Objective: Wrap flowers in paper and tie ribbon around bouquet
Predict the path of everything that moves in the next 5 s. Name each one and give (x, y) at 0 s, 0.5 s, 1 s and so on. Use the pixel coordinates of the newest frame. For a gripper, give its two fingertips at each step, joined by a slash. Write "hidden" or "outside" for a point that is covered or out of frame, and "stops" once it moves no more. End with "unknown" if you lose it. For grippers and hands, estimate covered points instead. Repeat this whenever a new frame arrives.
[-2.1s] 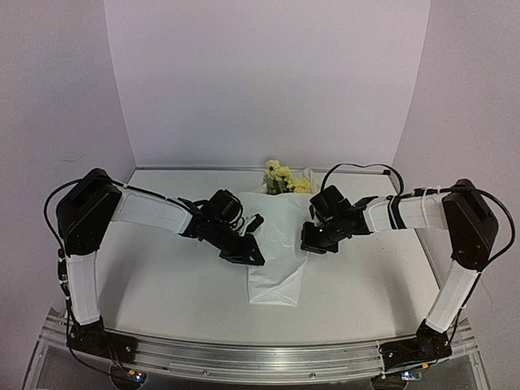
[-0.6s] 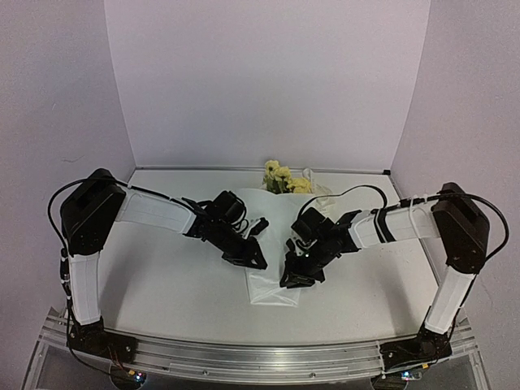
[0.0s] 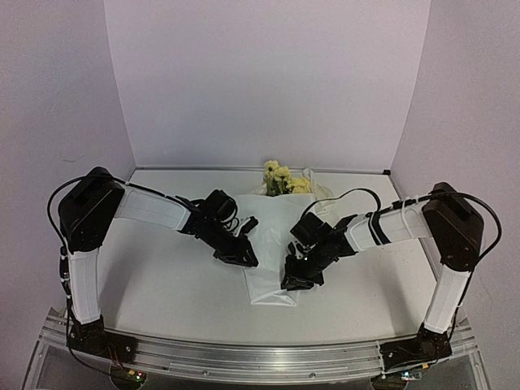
left gripper: (257, 266)/(258, 263) (254, 271)/(256, 268) (255, 277)/(257, 274) (249, 260)/(251, 256) (244, 236)/(247, 233) (233, 214)/(237, 210) (222, 198)/(227, 194) (248, 234)/(252, 230) (264, 271)/(267, 267) (268, 292)/(271, 289) (268, 292)/(272, 289)
right gripper: (281, 288)/(287, 290) (281, 287)/(287, 290) (280, 287)/(286, 289) (279, 286)/(285, 288) (279, 286)/(285, 288) (279, 286)/(285, 288) (280, 282)/(286, 284) (285, 280)/(292, 283) (286, 289)/(292, 291) (287, 297)/(291, 298) (290, 297)/(294, 299)

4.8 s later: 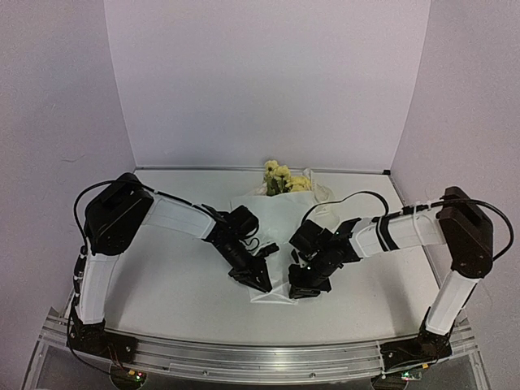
left gripper: (268, 292)/(271, 289) (269, 292)/(272, 288) (279, 286)/(283, 283) (278, 289)/(282, 286) (281, 284)/(286, 281) stops
right gripper: (289, 297)/(293, 298) (292, 299)/(296, 301) (293, 301)/(299, 303) (306, 280)/(316, 283) (296, 278)/(303, 281) (288, 276)/(293, 280) (288, 271)/(293, 275) (292, 253)/(296, 258) (302, 232)/(306, 237) (312, 211)/(316, 217) (322, 192)/(327, 200)

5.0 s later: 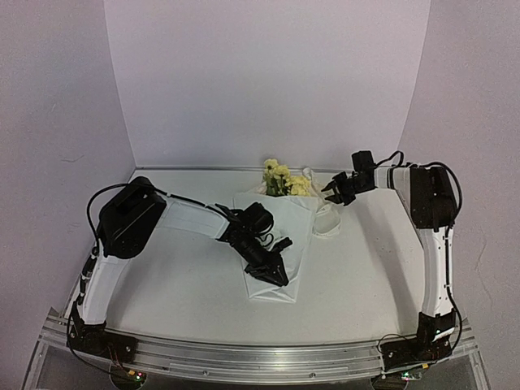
cream printed ribbon: (322, 203) (322, 203) (322, 203) (322, 203) (324, 202) (327, 202) (330, 202) (332, 214) (335, 226) (332, 230) (330, 231)
left gripper: (283, 287)/(288, 284) (285, 261)/(293, 259) (263, 246)/(272, 244) (253, 242)/(262, 240) (253, 239)/(263, 237) (257, 236)/(267, 234) (260, 233)/(272, 230) (282, 231)/(283, 220) (305, 230)/(294, 210) (312, 228)/(299, 209) (305, 223)/(297, 211)
right gripper: (321, 191)/(325, 198) (334, 213)/(348, 226) (334, 229)/(349, 238) (334, 230)/(350, 238) (341, 224)/(354, 231) (351, 218)/(359, 224) (361, 212)/(364, 216) (341, 208)/(345, 211) (319, 204)/(323, 207) (303, 205)/(309, 207) (304, 208)/(310, 210)

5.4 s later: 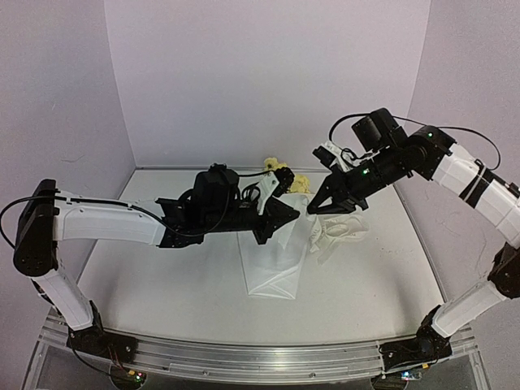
cream printed ribbon: (327, 231) (308, 234) (296, 228) (293, 230) (289, 232) (288, 235) (286, 252) (282, 266) (279, 272) (279, 281) (279, 286)
left gripper: (299, 215)/(299, 212) (234, 193)/(236, 186) (182, 180)/(178, 175) (164, 180)/(162, 175) (147, 180)/(145, 176) (121, 190)/(119, 186) (106, 219)/(104, 215) (106, 238)/(105, 235) (97, 243)/(96, 240) (93, 229)/(104, 221) (116, 216)/(133, 206)
right gripper: (308, 211)/(313, 213) (344, 218)/(363, 225) (357, 227)/(374, 236) (375, 219)/(387, 225) (393, 210)/(400, 214) (417, 213)/(423, 215) (433, 231)/(439, 233) (441, 240)/(446, 243) (451, 245)/(457, 248) (425, 252)/(444, 256) (374, 252)/(401, 258)

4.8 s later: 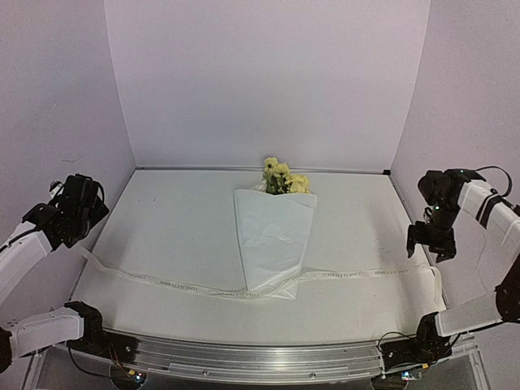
yellow flower bouquet in white paper: (275, 228) (275, 228) (275, 228) (273, 228) (272, 225) (271, 222) (267, 225) (264, 238) (271, 248) (278, 258) (278, 258)
left gripper: (91, 221)/(109, 210) (154, 208)/(168, 200) (204, 235)/(220, 232) (228, 244)/(240, 241) (244, 245)/(252, 242) (245, 239)/(250, 236) (241, 243)/(246, 241) (235, 258)/(242, 254) (222, 262)/(236, 254) (210, 266)/(231, 254) (120, 282)/(139, 260)
right gripper: (409, 257)/(437, 262) (321, 244)/(348, 252) (293, 245)/(317, 256) (290, 248)/(304, 255) (288, 247)/(296, 251) (288, 243)/(293, 244) (286, 244)/(291, 245) (286, 256)/(293, 258) (291, 263)/(306, 270) (296, 271)/(319, 281) (325, 276)/(353, 282)

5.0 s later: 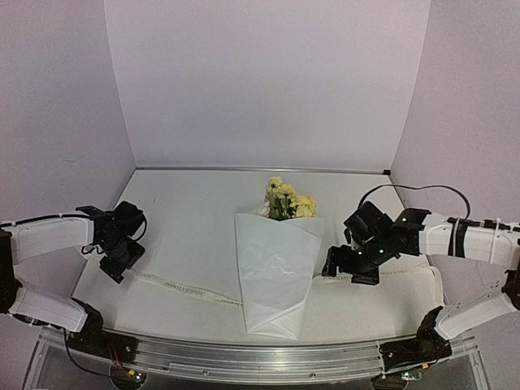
cream printed ribbon: (279, 289) (279, 289) (279, 289) (279, 289) (280, 289) (280, 289) (282, 282) (284, 280) (285, 273) (289, 271) (318, 260)
left gripper: (119, 283)/(139, 260) (122, 278)/(137, 264) (132, 258)/(142, 248) (140, 251)/(144, 247) (144, 241)/(147, 237) (150, 227)/(152, 223) (150, 224)/(152, 220) (157, 229)/(160, 225) (156, 207)/(158, 203) (195, 206)/(199, 200) (340, 279)/(344, 275)
right gripper: (323, 275)/(352, 282) (344, 283)/(370, 287) (354, 266)/(376, 278) (362, 261)/(372, 271) (371, 259)/(375, 263) (378, 253)/(381, 256) (388, 247)/(392, 250) (392, 241)/(395, 245) (393, 233)/(397, 236) (383, 223)/(387, 227) (368, 223)/(372, 226)

